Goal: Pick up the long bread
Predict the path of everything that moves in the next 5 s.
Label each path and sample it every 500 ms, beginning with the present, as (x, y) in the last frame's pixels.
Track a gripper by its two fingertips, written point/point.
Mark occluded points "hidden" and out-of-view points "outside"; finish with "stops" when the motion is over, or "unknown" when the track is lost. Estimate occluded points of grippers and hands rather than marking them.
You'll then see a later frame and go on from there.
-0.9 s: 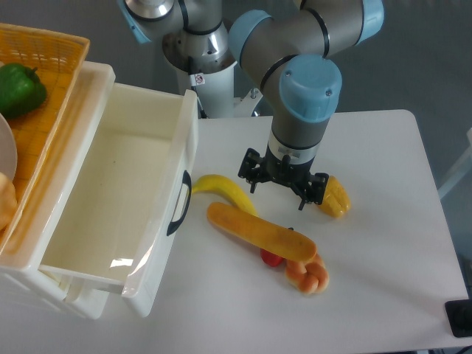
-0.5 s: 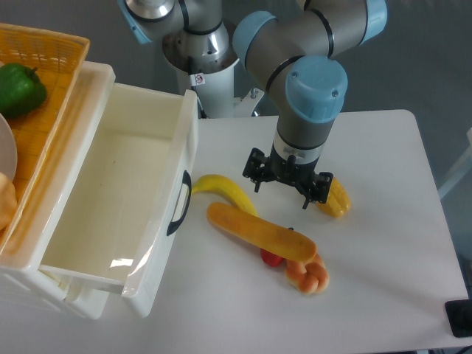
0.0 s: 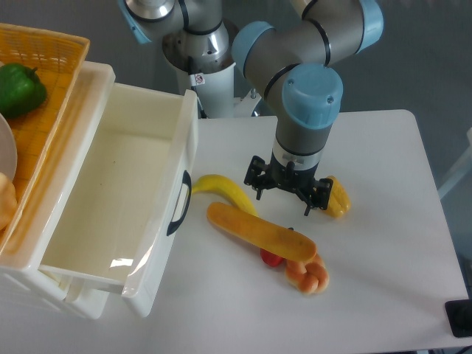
gripper: (305, 211)/(261, 196) (302, 216)/(259, 203) (300, 213)/(259, 219) (304, 213)/(267, 228) (290, 221)/(254, 237) (274, 222)/(239, 237) (272, 224)/(243, 237) (274, 227)/(247, 241) (267, 236)/(259, 240) (262, 238)/(261, 239) (264, 243)/(263, 243)

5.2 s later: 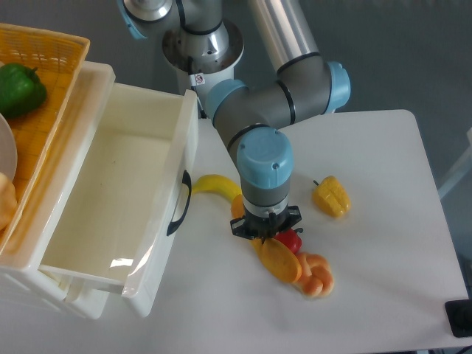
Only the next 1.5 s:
long bread loaf: (265, 238) (274, 223) (285, 206) (294, 192)
gripper: (266, 240)/(265, 241) (274, 227)/(273, 227) (281, 209)/(281, 209) (309, 182)/(309, 182)

